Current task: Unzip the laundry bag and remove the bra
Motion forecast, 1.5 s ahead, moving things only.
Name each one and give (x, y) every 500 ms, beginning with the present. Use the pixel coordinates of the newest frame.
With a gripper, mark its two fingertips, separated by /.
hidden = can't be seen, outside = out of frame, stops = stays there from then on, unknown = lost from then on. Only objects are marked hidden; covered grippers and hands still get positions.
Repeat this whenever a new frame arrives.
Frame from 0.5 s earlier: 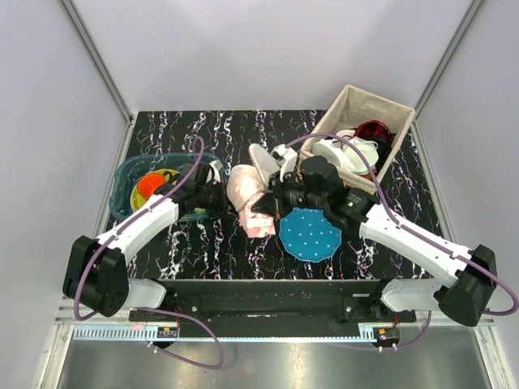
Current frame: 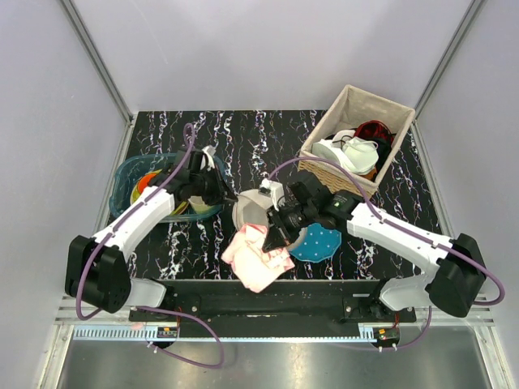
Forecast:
pink bra: (256, 257) (273, 209) (333, 122) (353, 126)
white mesh laundry bag: (265, 219) (258, 222) (253, 222) (252, 224)
robot's right gripper: (265, 248)/(265, 248) (286, 203)/(286, 203) (352, 116)/(352, 116) (353, 117)/(377, 128)

